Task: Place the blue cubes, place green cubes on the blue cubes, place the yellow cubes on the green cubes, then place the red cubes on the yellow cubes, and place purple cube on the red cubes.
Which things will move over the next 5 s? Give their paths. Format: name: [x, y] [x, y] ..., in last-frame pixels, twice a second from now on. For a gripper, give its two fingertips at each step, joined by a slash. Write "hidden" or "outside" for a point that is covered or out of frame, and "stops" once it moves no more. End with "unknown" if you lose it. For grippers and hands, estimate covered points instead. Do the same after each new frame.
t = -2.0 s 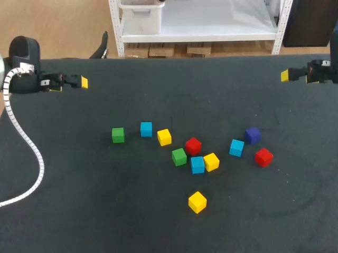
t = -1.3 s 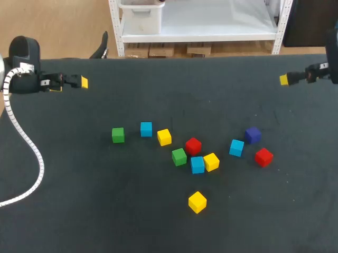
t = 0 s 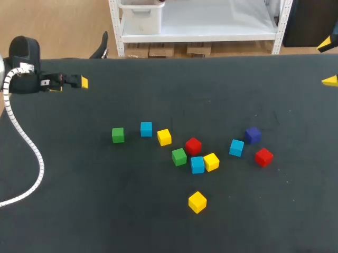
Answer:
robot's left gripper: [60, 87]/[85, 84] [60, 87]/[85, 84] [60, 87]/[85, 84] [60, 87]/[85, 84] [60, 87]/[85, 84] [61, 87]/[85, 84] [60, 87]/[85, 84] [60, 87]/[85, 84] [60, 87]/[85, 84] [60, 87]/[85, 84] [70, 88]/[93, 93]
robot's right gripper: [323, 81]/[319, 51] [325, 78]/[309, 49] [321, 81]/[300, 60] [326, 81]/[301, 63] [336, 90]/[308, 72] outside/[323, 79] outside/[326, 74] [336, 101]/[327, 73] [334, 102]/[330, 73] stops

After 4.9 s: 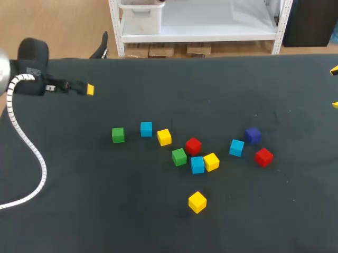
robot's left gripper: [66, 88]/[90, 90] [89, 91]/[108, 108] [105, 94]/[111, 121] [109, 91]/[109, 118] [134, 96]/[132, 127] [167, 109]/[163, 140] [190, 129]/[181, 160] [204, 142]/[193, 171] [210, 146]/[197, 173] [210, 150]/[198, 175] [204, 152]/[194, 177]

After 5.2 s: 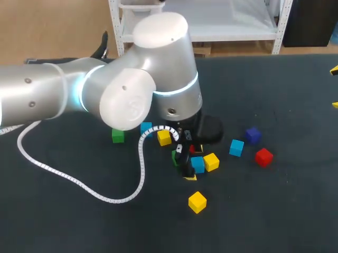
light blue cube: [198, 165] [198, 165] [198, 165] [198, 165] [199, 164] [197, 149] [195, 133] [193, 118] [193, 124] [194, 130] [193, 134]
robot's left gripper: [199, 151]/[193, 177] [194, 154]/[193, 180] [191, 154]/[194, 180] [194, 158]/[195, 172] [196, 158]/[196, 167] [193, 135]/[194, 144] [190, 116]/[191, 124] [190, 112]/[190, 121] [190, 118]/[191, 126] [192, 124]/[192, 132] [190, 132]/[192, 140]

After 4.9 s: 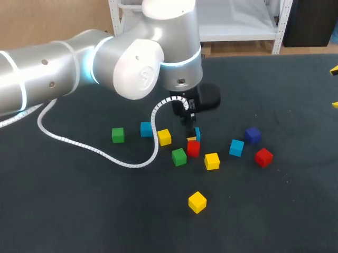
light blue cube: [194, 135] [190, 131] [187, 127] stops
robot's left gripper: [190, 130]/[192, 138] [187, 131]/[189, 139] [184, 121]/[185, 130] [186, 119]/[186, 127] stops

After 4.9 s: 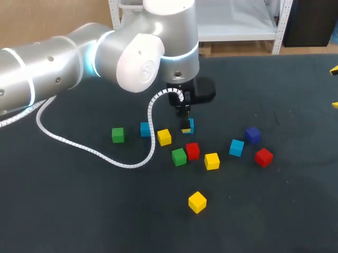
light blue cube: [146, 130] [146, 130] [146, 130] [146, 130] [146, 130] [146, 130] [146, 129] [147, 128] [147, 128] [155, 120] [164, 120]
robot's left gripper: [186, 119]/[186, 129] [185, 118]/[186, 128] [184, 117]/[185, 128] [185, 116]/[186, 128] [177, 101]/[182, 123] [154, 98]/[154, 122] [142, 108]/[138, 132] [144, 114]/[140, 135] [143, 122]/[142, 130] [149, 114]/[149, 122] [160, 114]/[159, 121]

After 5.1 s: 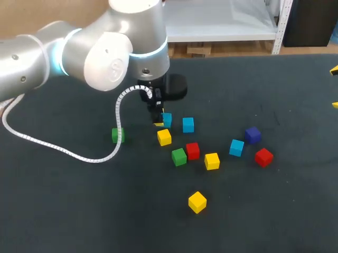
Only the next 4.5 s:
light blue cube: [166, 120] [167, 129] [166, 132] [167, 128] [169, 124] [171, 124] stops
yellow cube: [164, 138] [164, 141] [163, 147] stops
robot's left gripper: [160, 115]/[160, 123] [163, 124]/[163, 132] [157, 129]/[157, 136] [162, 125]/[163, 133] [164, 120]/[165, 128] [165, 119]/[166, 126] [166, 121]/[167, 128] stops

